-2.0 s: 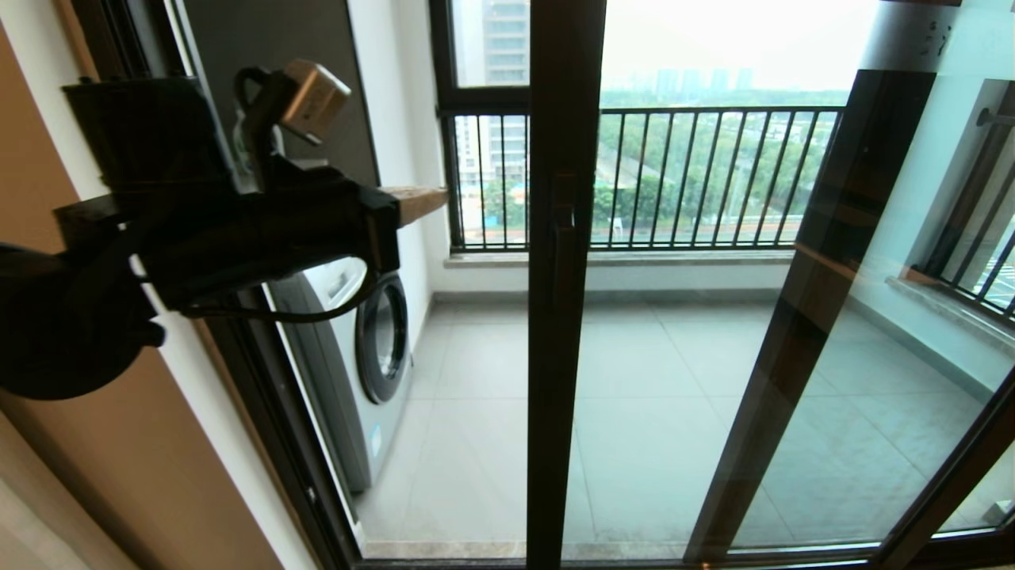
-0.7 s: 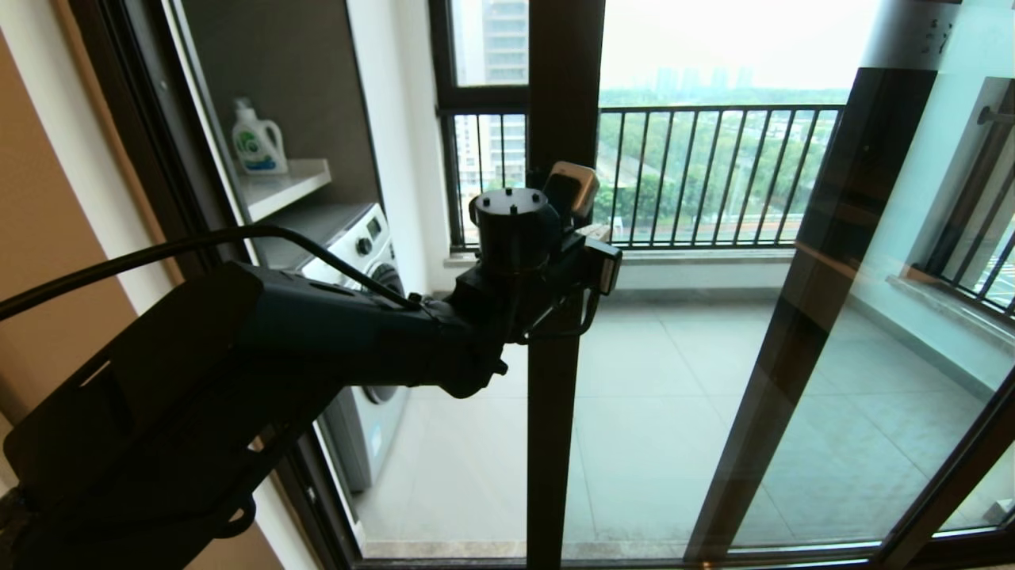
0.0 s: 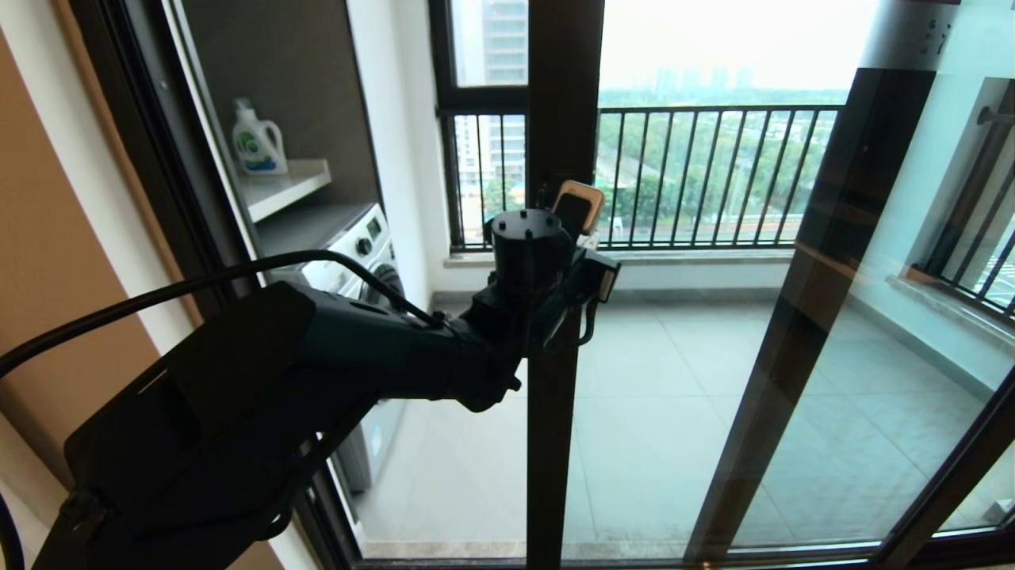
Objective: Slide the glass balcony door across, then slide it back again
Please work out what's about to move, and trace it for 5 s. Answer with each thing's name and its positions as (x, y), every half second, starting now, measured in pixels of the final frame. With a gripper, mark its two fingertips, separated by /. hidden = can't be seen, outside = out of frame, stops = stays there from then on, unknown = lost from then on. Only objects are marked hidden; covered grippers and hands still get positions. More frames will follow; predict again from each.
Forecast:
dark-framed sliding glass door: (768, 279) (765, 279) (759, 279) (747, 278) (727, 277) (708, 275) (689, 273) (672, 270) (655, 267) (635, 265) (607, 263)
robot's left gripper: (592, 227)/(595, 228) (572, 212)/(574, 213) (559, 213)/(561, 213) (539, 228)/(541, 229) (504, 232)/(506, 232) (477, 219)/(479, 219) (423, 223)/(425, 223) (394, 225)/(397, 225) (370, 231)/(372, 231) (323, 233)/(325, 233) (282, 228)/(285, 228)

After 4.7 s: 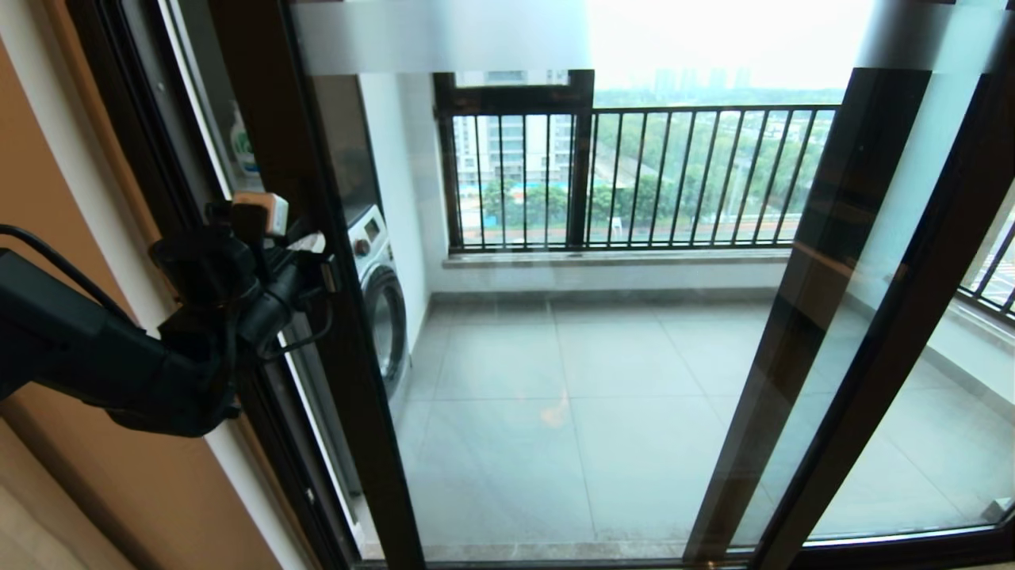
dark-framed sliding glass door: (625, 264) (592, 262) (568, 261) (557, 260) (547, 260) stops
robot's left gripper: (302, 233)/(304, 233) (270, 226)/(272, 226) (259, 227)/(262, 227) (225, 236)/(228, 235) (198, 248)/(200, 248) (190, 248)/(192, 248) (182, 226)/(185, 225) (138, 178)/(141, 177) (156, 213)/(159, 213) (182, 260)/(184, 260) (201, 283)/(204, 283)

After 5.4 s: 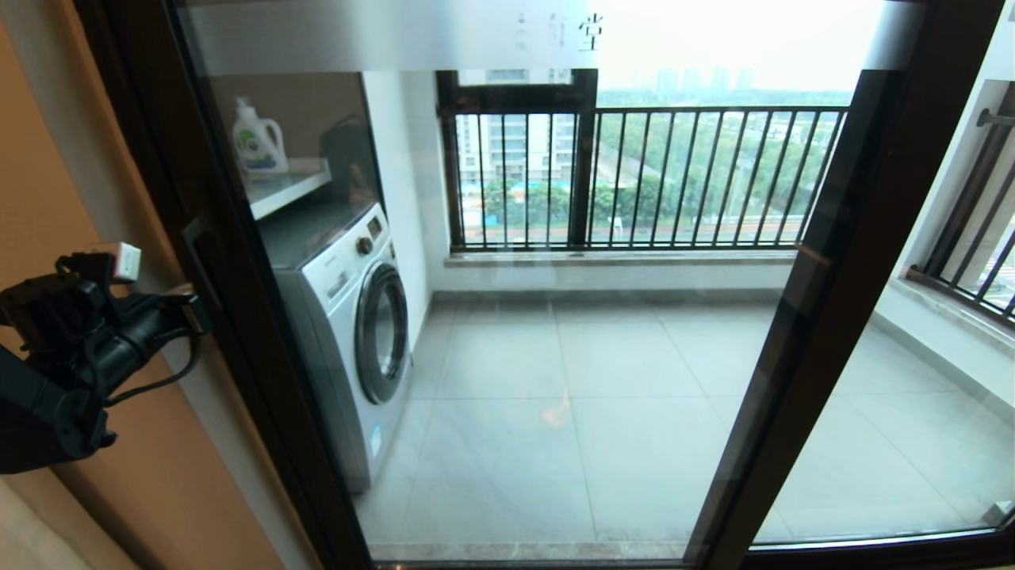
robot's left gripper: (222, 277)/(224, 277) (249, 268)/(251, 268) (250, 257)/(252, 257) (243, 239)/(245, 239) (224, 271)/(226, 271) (152, 236)/(154, 236) (188, 189)/(190, 189) (248, 187)/(250, 187) (260, 228)/(263, 228) (263, 254)/(265, 254) (262, 262)/(264, 262)

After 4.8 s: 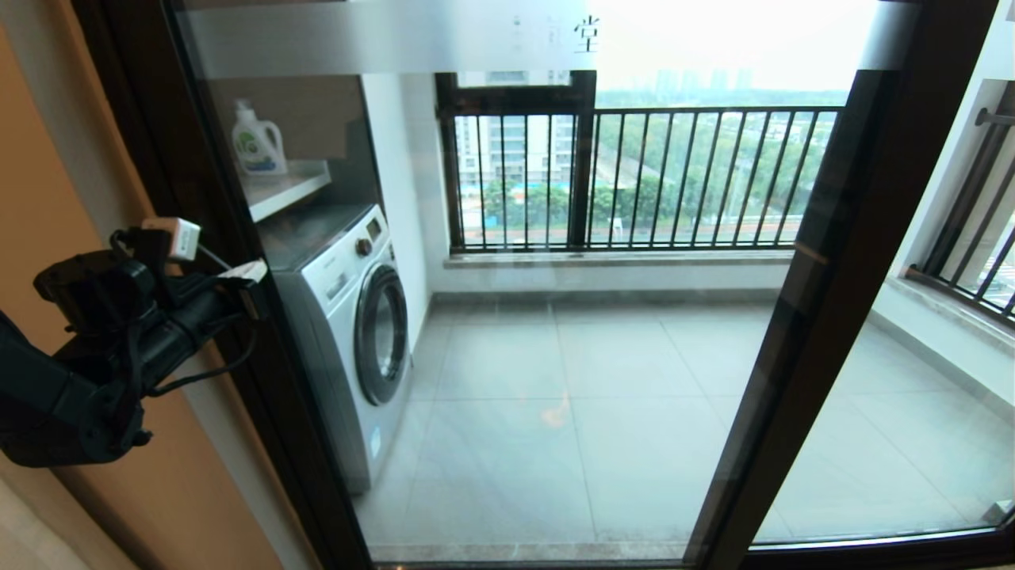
robot's left gripper: (265, 262)/(267, 262) (255, 265)/(257, 265) (237, 267)/(240, 267) (224, 276)/(226, 276) (216, 276)/(218, 276) (208, 276)/(210, 276) (203, 285)/(206, 285) (170, 262)/(172, 262) (175, 241)/(177, 241) (186, 235)/(188, 235) (210, 226)/(212, 226)

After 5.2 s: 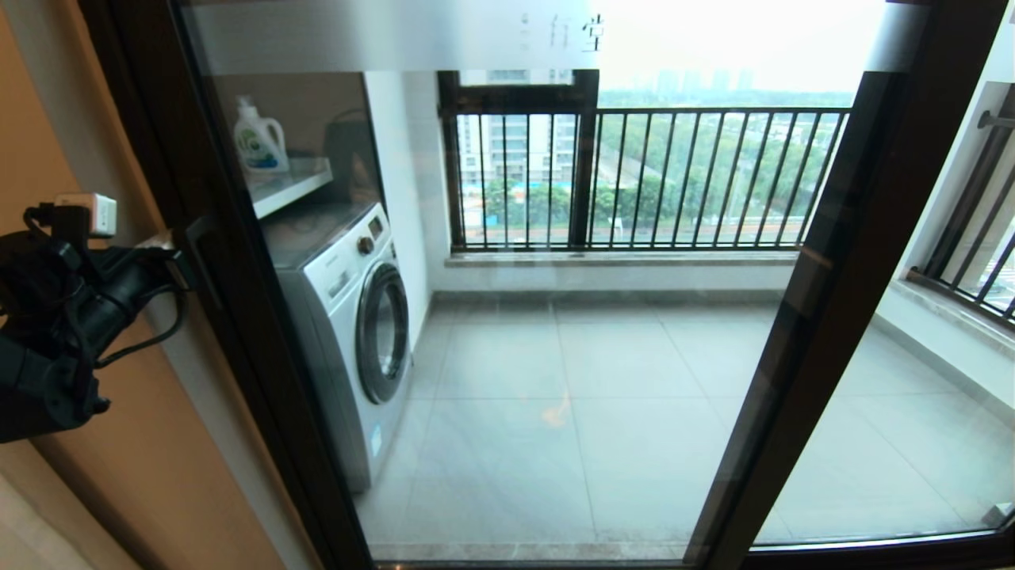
dark-framed sliding glass door: (547, 260) (551, 260) (552, 260) (561, 260) (598, 263) (636, 265) (661, 268) (669, 269) (670, 270) (678, 271) (697, 273)
robot's left gripper: (215, 225)/(217, 225) (232, 225)/(234, 225) (234, 225)/(236, 226) (239, 227)/(242, 227) (269, 225)/(271, 226) (292, 223)/(294, 224) (306, 220)/(308, 220) (335, 199)/(338, 199) (366, 203)/(368, 203) (387, 202)/(389, 202) (414, 203)/(416, 203)

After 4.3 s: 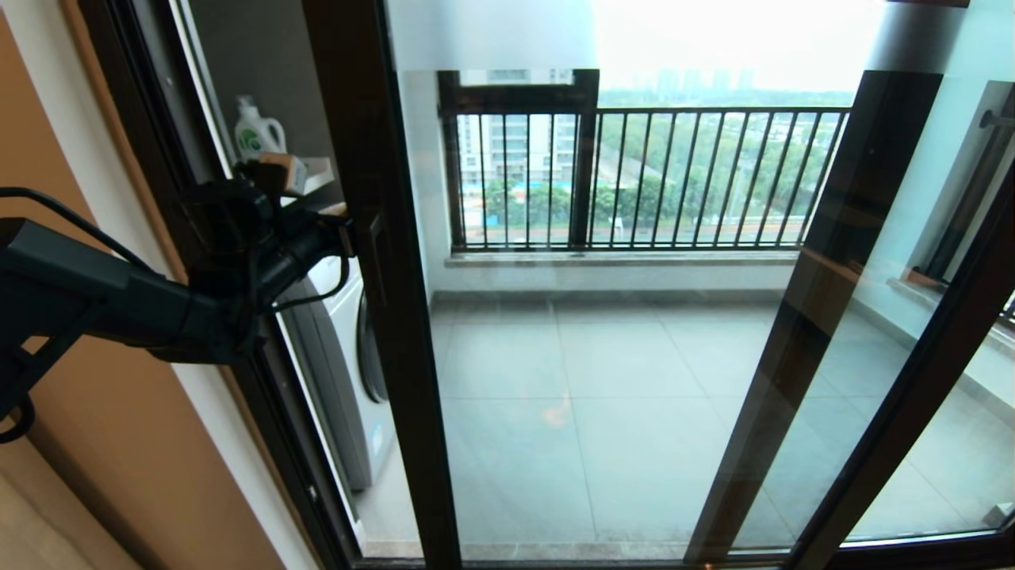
dark-framed sliding glass door: (672, 271) (691, 272) (709, 274) (726, 275) (738, 276) (753, 278) (768, 279) (780, 280) stops
robot's left gripper: (380, 202)/(382, 203) (405, 202)/(406, 203) (432, 198)/(434, 199) (466, 203)/(468, 203) (496, 206)/(498, 206) (526, 204)/(528, 205) (552, 202)/(554, 203) (561, 203)/(563, 203) (478, 205)/(480, 205) (296, 178)/(299, 178) outside

